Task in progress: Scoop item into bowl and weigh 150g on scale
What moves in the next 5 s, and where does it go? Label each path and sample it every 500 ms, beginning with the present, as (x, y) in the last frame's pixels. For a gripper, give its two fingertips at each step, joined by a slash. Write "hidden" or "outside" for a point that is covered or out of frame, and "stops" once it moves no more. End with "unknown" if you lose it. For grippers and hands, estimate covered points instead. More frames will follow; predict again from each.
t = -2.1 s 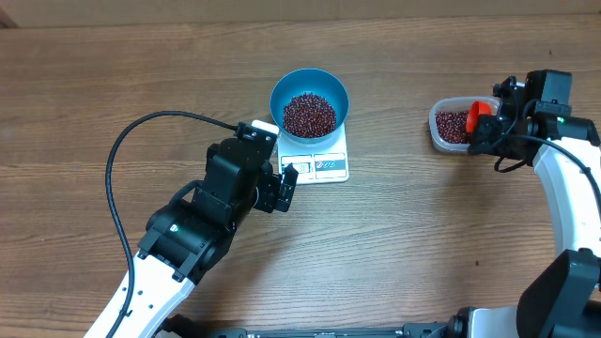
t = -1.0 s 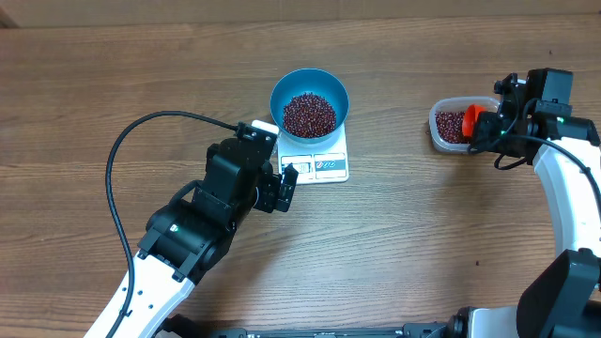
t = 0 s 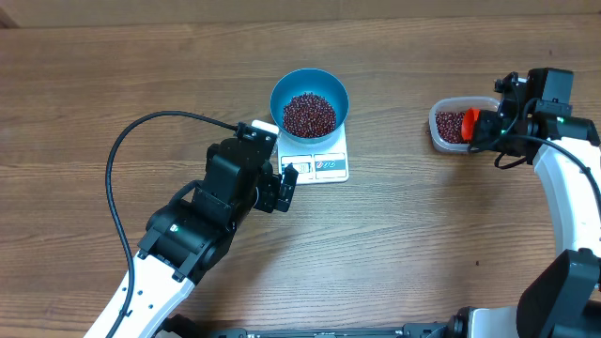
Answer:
orange measuring scoop: (471, 126) (474, 120) (471, 126) (473, 123) (471, 123) (467, 126) (462, 128) (454, 128) (451, 129) (455, 129) (462, 127)
robot's right gripper: (477, 132)/(477, 132) (479, 125)/(481, 125) (476, 130)/(476, 130) (477, 129)/(477, 129) (484, 128)/(484, 128) (480, 135)/(480, 135) (463, 141)/(463, 141) (453, 142)/(453, 142) (447, 142)/(447, 142) (457, 144)/(457, 144) (464, 140)/(464, 140)

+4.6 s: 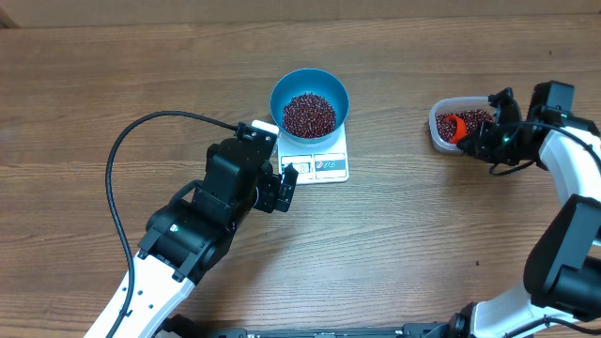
orange measuring scoop: (457, 130) (463, 127) (466, 119) (431, 110) (385, 101) (345, 93) (330, 96) stops
robot's right gripper: (460, 145)/(460, 145) (467, 140)/(467, 140) (475, 135)/(475, 135) (461, 125)/(461, 125) (395, 121)/(395, 121) (362, 108)/(362, 108) (343, 114)/(343, 114) stops

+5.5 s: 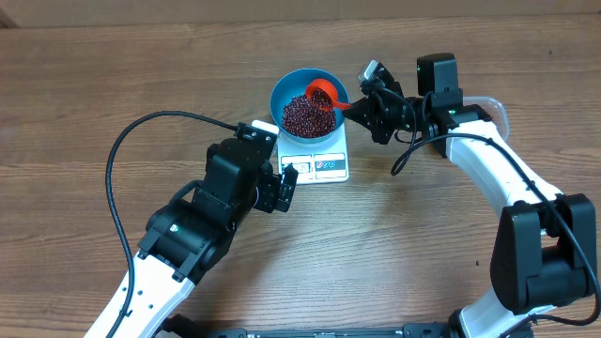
orange measuring scoop: (326, 96) (328, 95) (330, 93) (331, 91) (331, 84) (357, 80) (446, 84) (493, 103) hidden hidden hidden
robot's right gripper: (346, 112)/(346, 112) (346, 111)/(346, 111) (351, 108)/(351, 108) (351, 105)/(351, 105) (350, 100)/(350, 100) (362, 98)/(362, 98) (464, 107)/(464, 107) (493, 126)/(493, 126) (495, 139)/(495, 139) (488, 134)/(488, 134) (479, 146)/(479, 146)

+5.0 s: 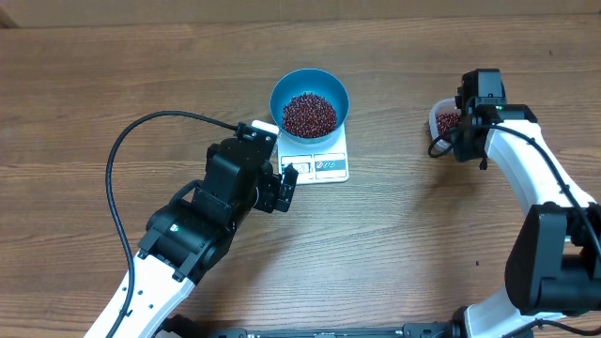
orange measuring scoop: hidden hidden (451, 119) (456, 122) (458, 127) (460, 127) (458, 129) (458, 128) (458, 126) (470, 124) (471, 116)
robot's right gripper: (479, 146)/(479, 146) (463, 142)/(463, 142) (450, 142)/(450, 142) (451, 141)/(451, 141) (459, 141)/(459, 141) (460, 142)/(460, 142) (461, 144)/(461, 144) (458, 142)/(458, 142) (457, 142)/(457, 142) (477, 140)/(477, 140) (479, 134)/(479, 134)

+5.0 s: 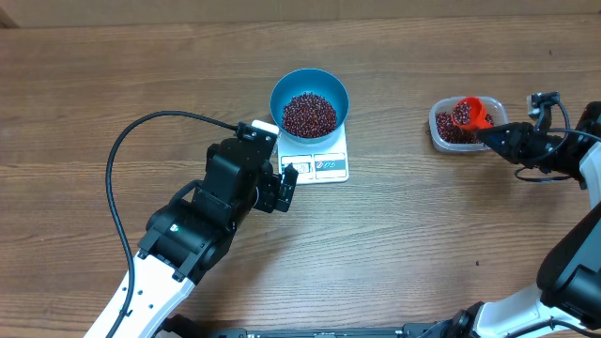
orange measuring scoop: (471, 116) (454, 105) (393, 100) (342, 95) (336, 89) (337, 86) (336, 86) (336, 88) (335, 90) stops
robot's right gripper: (479, 134)/(479, 134) (462, 126)/(462, 126) (400, 123)/(400, 123) (362, 115)/(362, 115) (351, 107)/(351, 107) stops

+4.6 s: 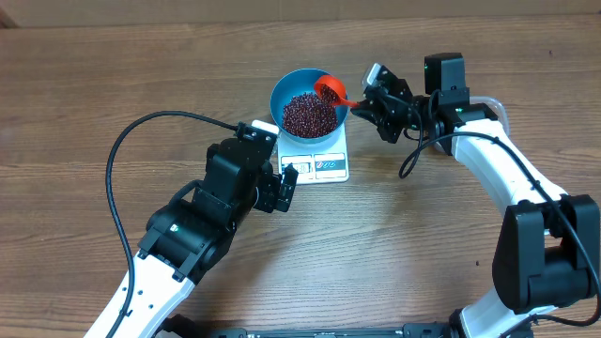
orange measuring scoop: (333, 92) (332, 93) (330, 94) (329, 92) (329, 81) (371, 72) (414, 86) (454, 106) (477, 120) (474, 125) (471, 127)
robot's right gripper: (354, 109)/(354, 109) (354, 108)/(354, 108) (353, 108)/(353, 108) (352, 105)/(352, 105) (351, 95)/(351, 95) (377, 89)/(377, 89) (451, 111)/(451, 111) (495, 132)/(495, 132) (474, 140)/(475, 140) (474, 136)/(474, 136) (474, 134)/(474, 134)

